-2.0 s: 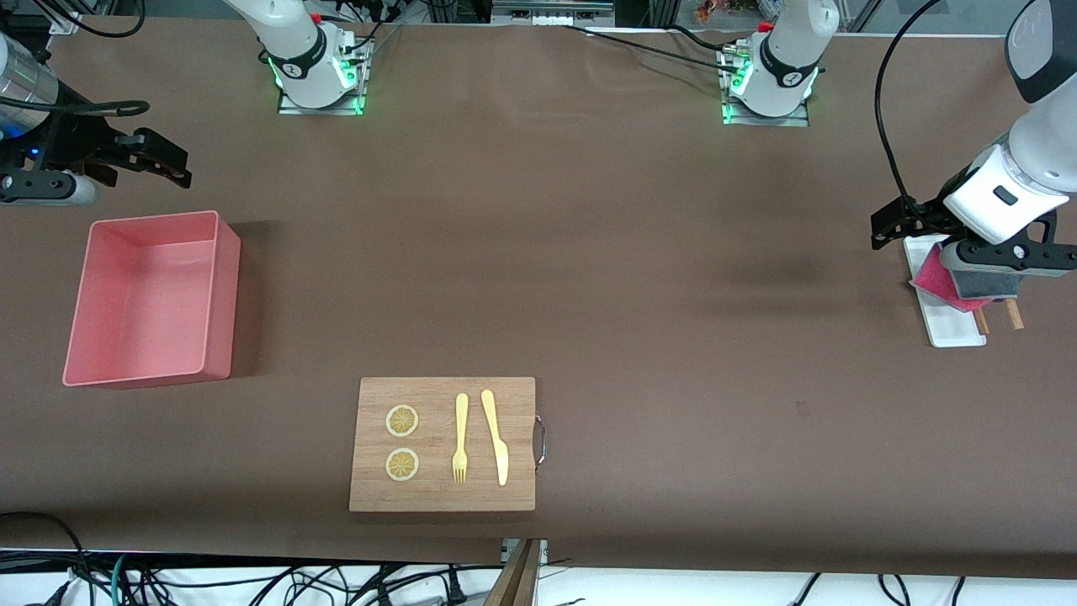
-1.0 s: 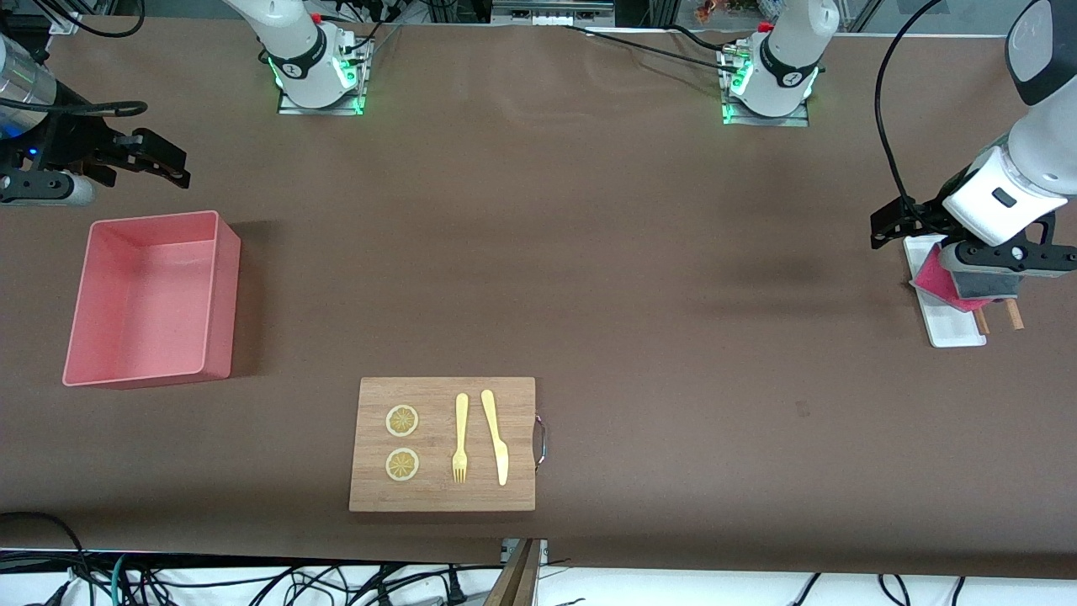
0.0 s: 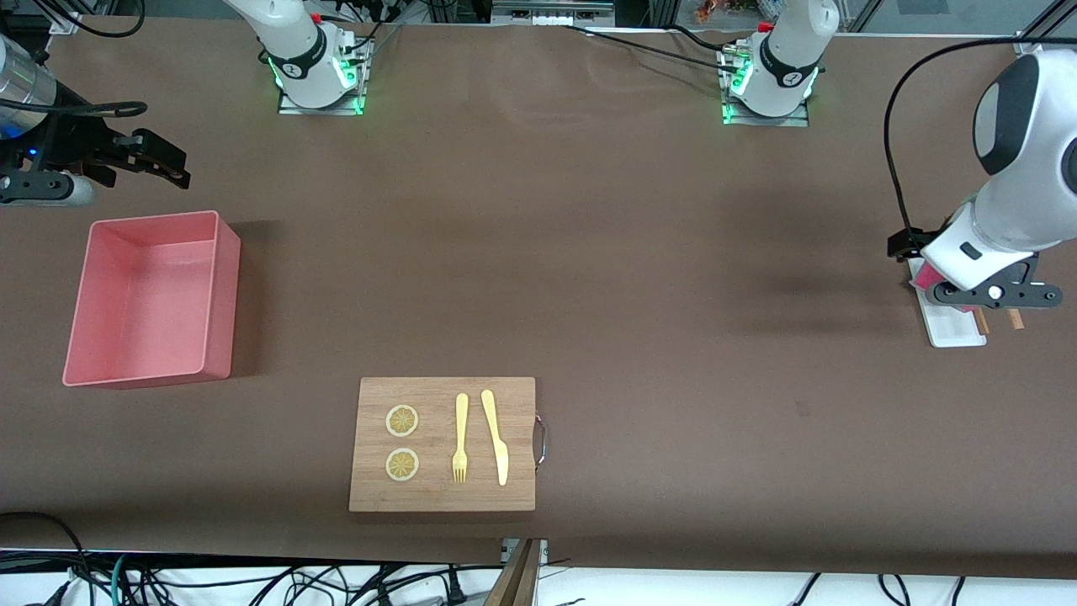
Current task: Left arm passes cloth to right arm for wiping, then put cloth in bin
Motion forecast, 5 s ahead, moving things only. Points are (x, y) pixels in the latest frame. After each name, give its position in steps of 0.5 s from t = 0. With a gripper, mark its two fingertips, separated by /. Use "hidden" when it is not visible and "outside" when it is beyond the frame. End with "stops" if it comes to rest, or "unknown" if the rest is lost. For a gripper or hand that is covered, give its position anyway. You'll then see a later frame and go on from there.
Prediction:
grey and pink cloth: (963, 279) (963, 279) (963, 279) (963, 279) (963, 279) (963, 279) (963, 279) (963, 279) (949, 283) (893, 295) (796, 289)
robot's left gripper: (903, 256)/(972, 257) (951, 278)/(1020, 273) (955, 304)/(1017, 287) (938, 295)/(992, 275) (948, 288)/(996, 272) (958, 286)/(992, 274) (965, 284)/(988, 276) (977, 281)/(979, 280) (987, 281)/(988, 280) (950, 265)/(952, 264) (835, 255)/(837, 255)
robot's right gripper: (116, 181)/(184, 183) (116, 182)/(184, 183) (116, 182)/(184, 184) (116, 182)/(184, 184) (116, 183)/(184, 185) (116, 184)/(184, 185) (116, 184)/(184, 185) (117, 184)/(185, 185) (118, 184)/(186, 185) (118, 184)/(186, 185) (121, 167)/(192, 160)

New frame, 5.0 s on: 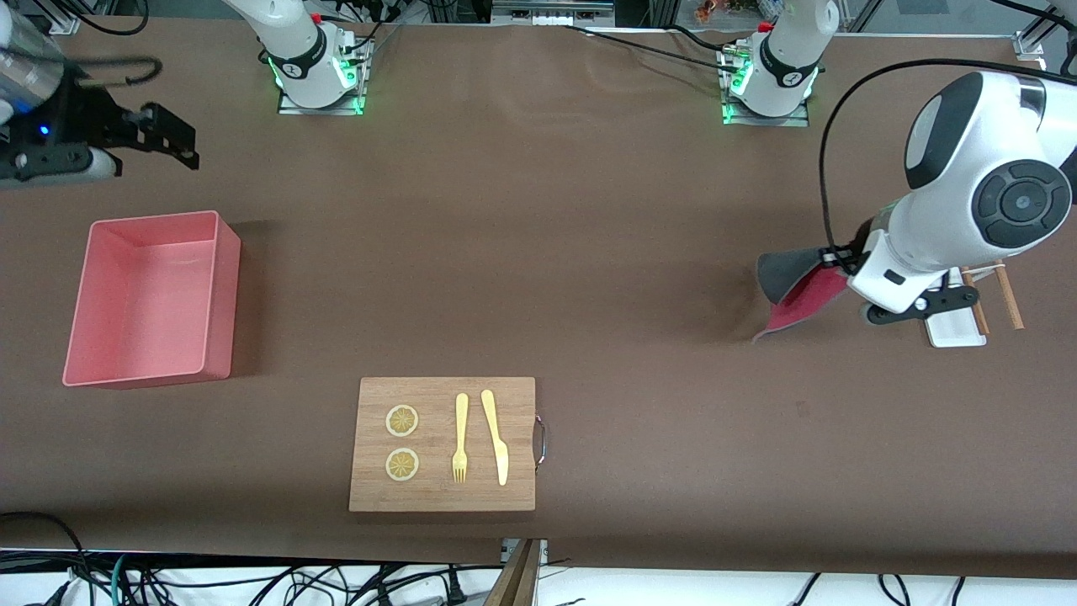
grey and pink cloth: (799, 290) (689, 260) (595, 255) (502, 250) (493, 251) (493, 249) (476, 255) (418, 263) (335, 273) (314, 285) (308, 295)
robot's left gripper: (839, 256)/(841, 255) (716, 226)/(717, 226) (599, 221)/(600, 220) (501, 207)/(502, 206) (476, 209)/(477, 207) (478, 211)/(478, 210) (479, 218)/(482, 211) (513, 246)/(538, 214) (615, 265)/(661, 240) (735, 266)/(793, 268) (852, 256)/(919, 265)
robot's right gripper: (122, 168)/(193, 162) (212, 135)/(270, 93) (363, 218)/(389, 156) (449, 252)/(464, 190) (476, 257)/(492, 198) (484, 246)/(490, 225) (473, 241)/(473, 240) (395, 240)/(396, 239) (317, 258)/(318, 257) (302, 276)/(303, 275) (311, 282)/(312, 281)

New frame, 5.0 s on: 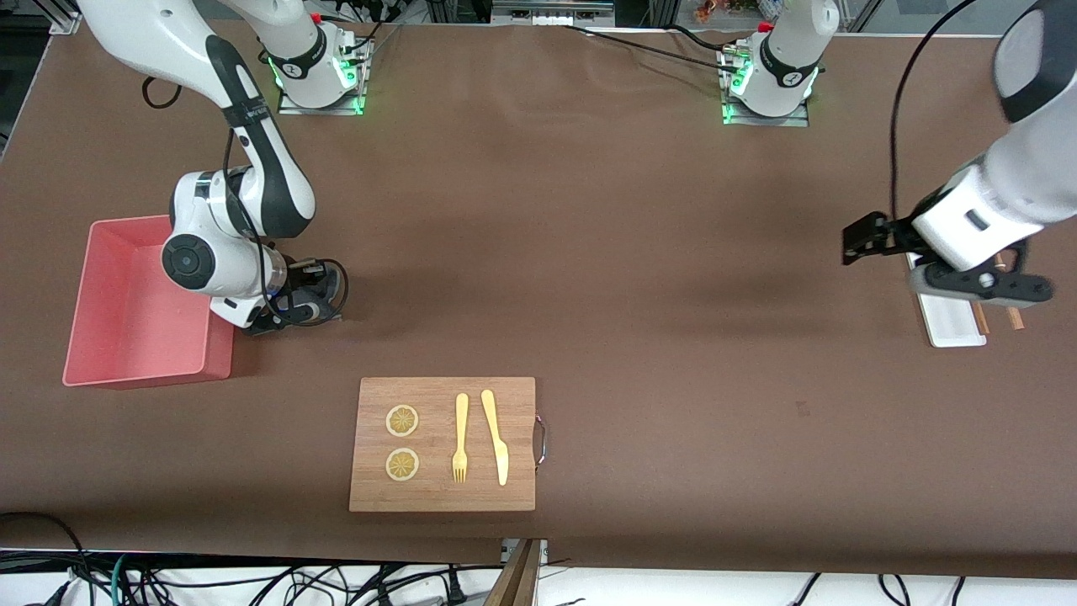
grey and pink cloth: (306, 295) (348, 298) (419, 288) (431, 279) (384, 281) (298, 286) (248, 283) (166, 264) (177, 272) (185, 277) (185, 278)
robot's left gripper: (849, 257)/(915, 266) (866, 235)/(931, 241) stops
robot's right gripper: (310, 282)/(311, 281) (353, 284)/(355, 283) (423, 272)/(425, 272) (453, 270)/(454, 270) (365, 285)/(366, 285) (278, 290)/(278, 290) (225, 269)/(226, 269) (140, 247)/(141, 247) (138, 253)/(149, 251) (92, 240)/(141, 230) (87, 191)/(150, 183)

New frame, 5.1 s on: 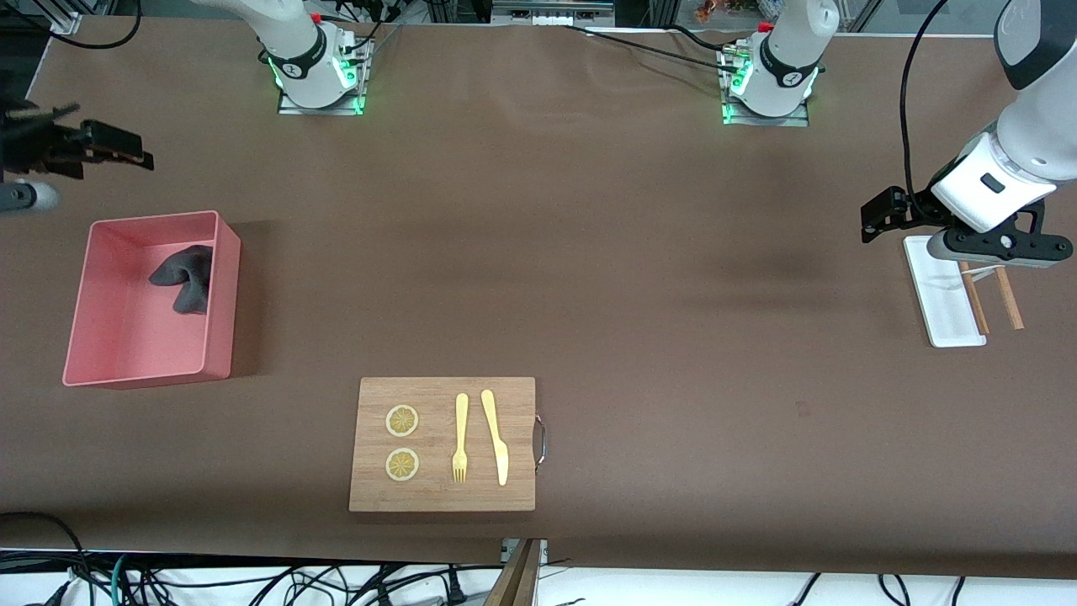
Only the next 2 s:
robot's right gripper: (84, 170)/(149, 162) (111, 166)/(179, 161) (70, 162)/(138, 162) (81, 163)/(150, 160) (80, 163)/(150, 159)

